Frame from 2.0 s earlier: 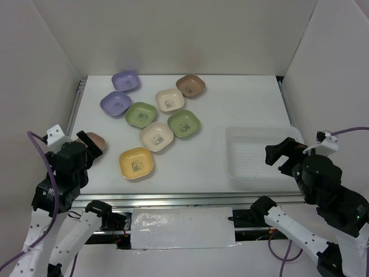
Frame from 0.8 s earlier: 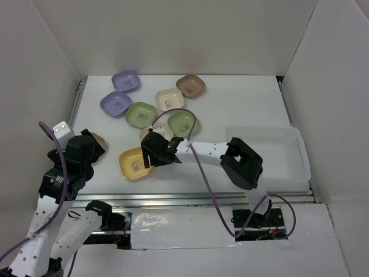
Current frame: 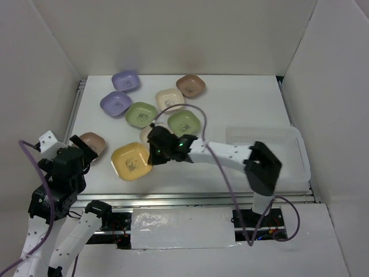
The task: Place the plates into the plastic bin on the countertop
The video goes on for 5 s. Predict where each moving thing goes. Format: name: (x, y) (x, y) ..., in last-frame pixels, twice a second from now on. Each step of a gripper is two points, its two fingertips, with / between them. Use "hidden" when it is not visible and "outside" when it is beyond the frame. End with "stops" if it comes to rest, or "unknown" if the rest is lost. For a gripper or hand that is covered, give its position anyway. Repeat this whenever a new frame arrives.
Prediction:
yellow plate: (131, 161) (250, 133) (252, 148) (244, 153) (247, 156) stops
brown plate: (90, 147) (90, 147) (90, 147) (90, 147) (90, 147) (92, 148) (121, 132) (142, 130) (164, 133) (217, 132) (249, 148)
robot's left gripper: (67, 160)/(87, 145) (74, 155)/(94, 143) (76, 156)/(96, 143) (80, 155)/(97, 141) (75, 165)/(85, 148) (87, 170)/(91, 162) (102, 149)/(102, 149) (130, 143)/(130, 143) (136, 144)/(136, 144) (122, 143)/(139, 133) (124, 149)/(141, 139)
robot's right gripper: (150, 161)/(150, 161) (258, 148)/(258, 148) (256, 164)/(256, 164) (245, 141)/(254, 158) (227, 134)/(243, 142) (221, 139)/(236, 143) (194, 140)/(211, 140) (163, 130)/(183, 128) (166, 131)/(170, 131) (220, 133)/(220, 133) (261, 159)/(261, 159)

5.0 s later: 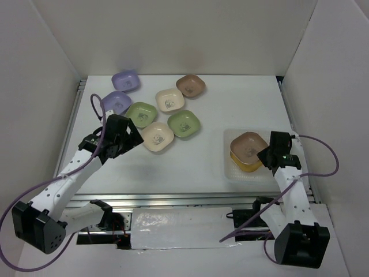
brown plate: (249, 148) (249, 156) (249, 156) (249, 156) (249, 156) (249, 156) hidden hidden hidden hidden hidden
cream plate: (156, 137) (156, 137) (159, 139) (173, 152) (171, 144) (241, 140) (249, 154) stops
green plate: (141, 115) (141, 115) (141, 115) (141, 115) (141, 115) (141, 115) (141, 115) (141, 115) (142, 116) (161, 131) (177, 132)
robot's left gripper: (123, 149)/(141, 139) (130, 150)/(146, 141) (142, 149)/(147, 146) (156, 157)/(156, 157) (148, 150)/(157, 147) (122, 141)/(140, 132) (118, 139)/(133, 128) (125, 134)/(137, 122) (132, 129)/(134, 127) (145, 136)/(145, 136) (134, 141)/(153, 136)
robot's right gripper: (261, 157)/(261, 157) (258, 139)/(270, 156) (246, 133)/(260, 147) (196, 138)/(214, 141) (186, 139)/(186, 139) (260, 149)/(260, 149) (258, 149)/(268, 166) (254, 129)/(267, 144) (246, 128)/(261, 142) (182, 130)/(201, 131) (184, 129)/(184, 129)

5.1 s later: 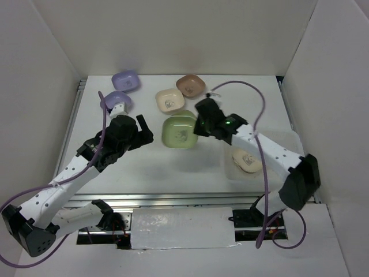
green plate: (179, 132) (253, 142) (251, 156) stops
green plate: (184, 123) (184, 123) (184, 125) (185, 131) (199, 140) (225, 135) (253, 149) (252, 156) stops
cream plate: (170, 100) (170, 100) (170, 100) (170, 100) (170, 100) (170, 100) (170, 100) (170, 100) (168, 100) (180, 127) (199, 137)
robot's left gripper: (133, 140)/(152, 134) (145, 136)/(162, 129) (161, 126)/(177, 120) (171, 132)/(171, 132) (176, 138)/(176, 138) (145, 127)/(164, 123) (136, 130)/(155, 124) (142, 113)/(157, 105) (156, 108)/(157, 107) (165, 139)/(165, 139) (161, 140)/(166, 139)
robot's right gripper: (197, 129)/(197, 129) (267, 152)/(267, 153) (263, 138)/(275, 155) (248, 133)/(262, 148) (196, 134)/(206, 136) (242, 137)/(243, 138) (265, 146)/(274, 158) (260, 132)/(274, 148) (248, 134)/(263, 147) (189, 131)/(207, 135) (196, 136)/(196, 136)

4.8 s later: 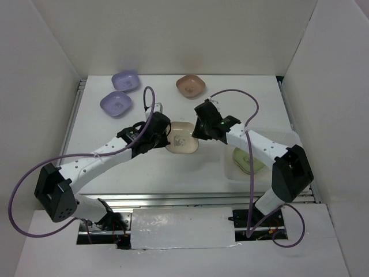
cream plate: (182, 137) (221, 136) (256, 146) (252, 155) stops
purple plate: (115, 103) (115, 103) (115, 103) (115, 103) (114, 103) (133, 110) (160, 120) (187, 130) (250, 145) (254, 152) (252, 155)
robot's left gripper: (166, 139)/(166, 139) (144, 133)/(163, 127) (141, 136)/(160, 131) (101, 128)/(113, 113) (103, 118)/(111, 105) (107, 128)/(107, 128) (150, 131)/(150, 131) (137, 135)/(156, 128) (133, 139)/(152, 132) (148, 122)/(165, 115) (169, 111)/(180, 101)
robot's right gripper: (194, 135)/(196, 135) (237, 141)/(237, 141) (269, 157)/(270, 158) (260, 139)/(272, 155) (236, 137)/(251, 148) (195, 132)/(214, 136) (172, 129)/(190, 129) (205, 136)/(205, 136) (264, 160)/(264, 160) (268, 137)/(278, 155) (243, 147)/(256, 160)

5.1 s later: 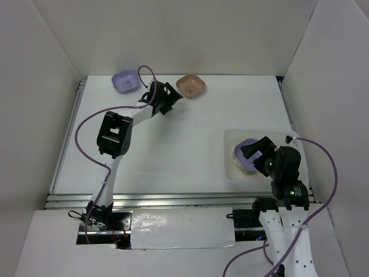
brown plate: (191, 86) (189, 85) (187, 87) (186, 104) (183, 130) (197, 137) (247, 139) (253, 153) stops
purple plate: (126, 81) (126, 81) (126, 81) (126, 81) (126, 81) (126, 81) (126, 81) (126, 81) (126, 81) (125, 81) (127, 93)
robot's left gripper: (172, 108)/(181, 97) (176, 98)/(181, 92) (181, 95)/(181, 95) (174, 109)/(174, 109) (168, 132)/(168, 132) (147, 138)/(166, 135) (118, 131)/(134, 121) (108, 111)/(123, 99) (111, 114)/(120, 101) (114, 99)/(118, 86) (121, 95)/(121, 95)
robot's right gripper: (242, 147)/(255, 159) (242, 145)/(256, 155) (240, 146)/(254, 155) (224, 142)/(239, 149) (196, 130)/(213, 133) (201, 137)/(201, 137) (268, 148)/(268, 148) (264, 141)/(277, 158) (243, 135)/(256, 146) (224, 137)/(238, 146) (220, 134)/(234, 141)

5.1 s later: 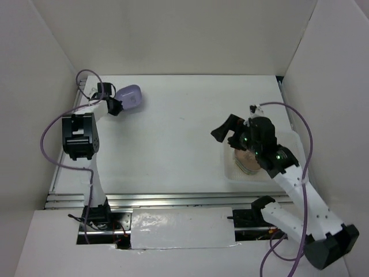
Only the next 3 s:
purple plate: (128, 97) (169, 123) (205, 134) (246, 139) (254, 154) stops
robot's left gripper: (123, 109)/(123, 109) (163, 133)/(163, 133) (148, 138)/(167, 131) (111, 145)/(129, 135) (110, 149)/(129, 141) (104, 124)/(126, 118) (50, 144)/(73, 136)
robot's right gripper: (212, 132)/(228, 138) (188, 121)/(206, 125) (207, 137)/(207, 137) (271, 149)/(271, 149) (263, 146)/(274, 164) (273, 124)/(293, 138) (296, 190)/(317, 181)

